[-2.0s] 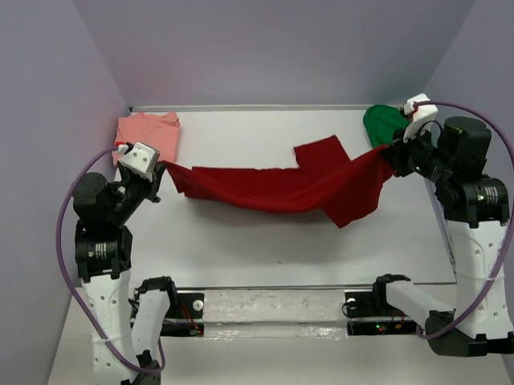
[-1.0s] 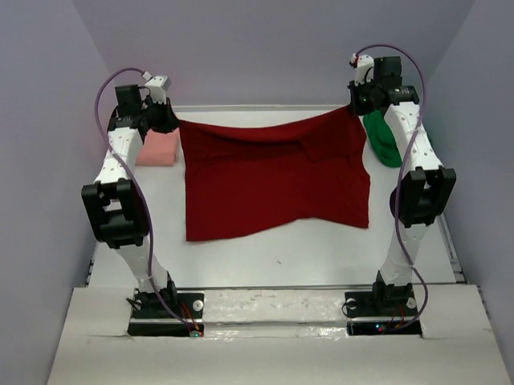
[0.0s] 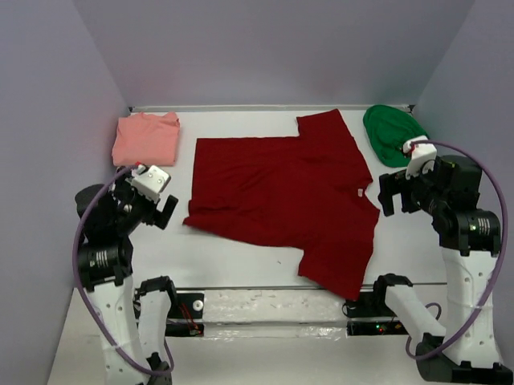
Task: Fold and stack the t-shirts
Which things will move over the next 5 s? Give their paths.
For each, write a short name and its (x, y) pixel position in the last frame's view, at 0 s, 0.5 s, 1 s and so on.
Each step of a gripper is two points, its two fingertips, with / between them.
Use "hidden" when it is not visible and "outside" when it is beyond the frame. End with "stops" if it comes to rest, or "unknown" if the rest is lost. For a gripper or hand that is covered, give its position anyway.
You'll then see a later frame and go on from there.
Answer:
dark red t-shirt: (295, 198) (292, 202) (292, 202) (292, 202) (292, 202) (292, 201) (294, 194) (297, 188) stops
robot's left gripper: (146, 181)/(175, 199) (161, 164)/(183, 178) (204, 165)/(204, 165) (224, 165)/(224, 165) (220, 162)/(220, 162) (219, 161)/(219, 161) (212, 153)/(212, 153) (210, 145)/(210, 145) (210, 139)/(210, 139) (192, 134)/(208, 140) (203, 172)/(216, 181)
robot's right gripper: (379, 194)/(410, 184) (363, 162)/(389, 154) (356, 153)/(356, 153) (350, 153)/(350, 153) (348, 160)/(348, 160) (346, 165)/(346, 165) (348, 155)/(348, 155) (349, 143)/(349, 143) (347, 141)/(347, 141) (352, 154)/(358, 151) (359, 194)/(365, 191)

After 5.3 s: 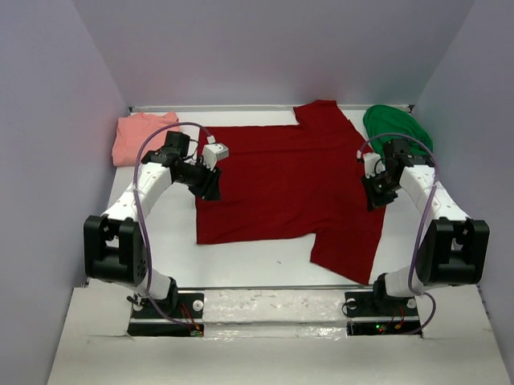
dark red t-shirt: (299, 187) (299, 187) (300, 186) (298, 187) (292, 189) (288, 190) (287, 190) (286, 188) stops
robot's left gripper: (218, 195)/(221, 198) (231, 203)/(231, 203) (236, 202)/(236, 202) (231, 203)/(231, 203) (221, 208)/(221, 208) (215, 209)/(215, 209) (215, 210)/(215, 210) (215, 210)/(215, 210) (214, 209)/(214, 209) (207, 200)/(215, 206) (201, 183)/(213, 193)
robot's right gripper: (368, 209)/(368, 209) (366, 205)/(366, 205) (365, 204)/(365, 204) (365, 200)/(365, 200) (365, 202)/(365, 202) (366, 202)/(366, 202) (354, 182)/(354, 182) (351, 182)/(351, 182) (351, 172)/(351, 172) (354, 177)/(362, 175) (363, 181)/(372, 177)

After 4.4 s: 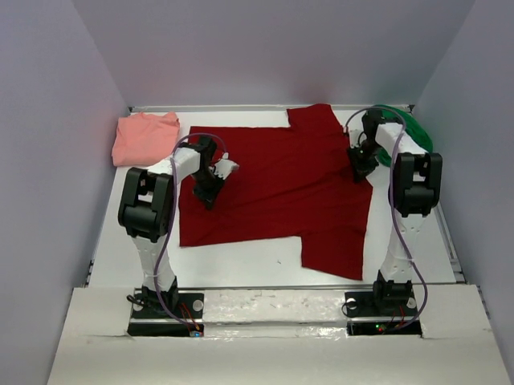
robot's left gripper: (211, 208)/(212, 208) (202, 168)/(217, 179) (182, 213)/(191, 218) (176, 230)/(179, 232) (171, 241)/(175, 243) (175, 236)/(181, 239) (181, 238)/(185, 241) (185, 244)/(187, 245) (185, 240)/(185, 240) stops
robot's right gripper: (355, 181)/(357, 180) (362, 165)/(371, 161) (365, 205)/(374, 201) (362, 205)/(371, 202) (362, 207)/(370, 204) (363, 207)/(372, 204) (364, 208)/(373, 205) (365, 209)/(373, 206) (371, 219)/(380, 215) (363, 230)/(370, 228) (362, 233)/(368, 230)

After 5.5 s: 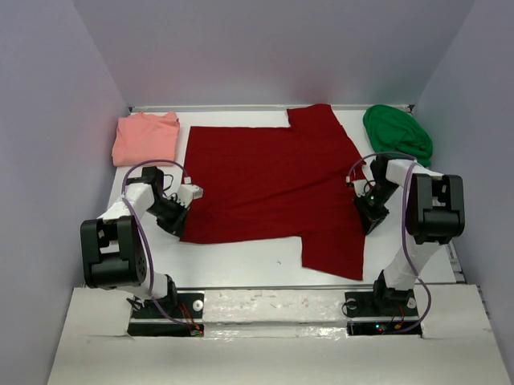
dark red t-shirt: (284, 187) (284, 181) (283, 175) (283, 172) stops
robot's left gripper: (183, 236)/(183, 236) (183, 233)/(183, 233) (175, 200)/(175, 200) (172, 194)/(172, 194) (176, 189)/(176, 189) (182, 186)/(182, 186) stops
robot's right gripper: (364, 233)/(364, 233) (367, 229)/(367, 229) (374, 214)/(374, 214) (373, 200)/(373, 200) (368, 192)/(368, 192) (364, 187)/(364, 187) (360, 188)/(360, 188) (352, 188)/(366, 185) (356, 175)/(371, 170) (354, 189)/(354, 189) (345, 200)/(345, 200)

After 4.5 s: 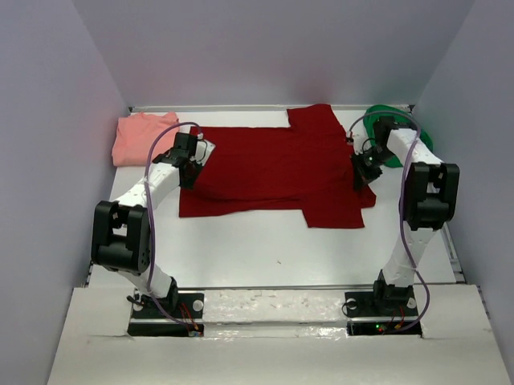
robot's left gripper: (185, 184)/(185, 184) (184, 184)/(184, 184) (183, 181)/(183, 181) (185, 179)/(185, 179) (185, 176)/(185, 176) (181, 177)/(181, 177) (180, 179)/(180, 179) (173, 176)/(179, 182) (160, 159)/(175, 172) (172, 169)/(189, 179) (152, 176)/(172, 184)
robot's right gripper: (354, 189)/(354, 189) (345, 200)/(345, 200) (347, 201)/(347, 201) (347, 201)/(347, 201) (348, 201)/(348, 201) (348, 201)/(348, 201) (348, 201)/(348, 201) (348, 201)/(348, 201) (348, 201)/(348, 201) (349, 200)/(355, 198) (364, 201)/(374, 191)

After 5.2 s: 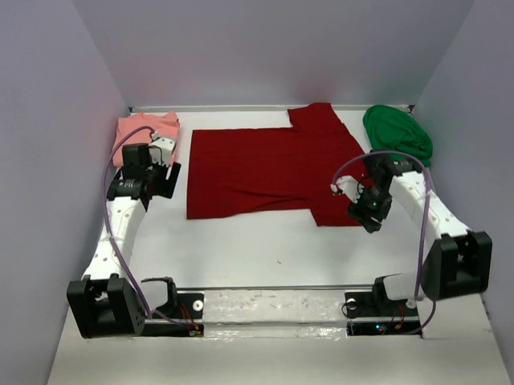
robot's left gripper: (145, 178)/(170, 186) (136, 181)/(164, 187) (131, 184)/(161, 190) (133, 184)/(162, 190) (134, 184)/(163, 190) (135, 184)/(164, 190) (137, 185)/(165, 191) (140, 185)/(167, 191) stops
robot's right gripper: (371, 231)/(377, 217) (351, 238)/(352, 216) (347, 245)/(348, 225) (347, 245)/(349, 227) (346, 230)/(348, 213) (345, 220)/(346, 216) (345, 220)/(345, 220) (342, 203)/(342, 203) (338, 191)/(338, 191) (342, 170)/(342, 170) (337, 159)/(337, 159)

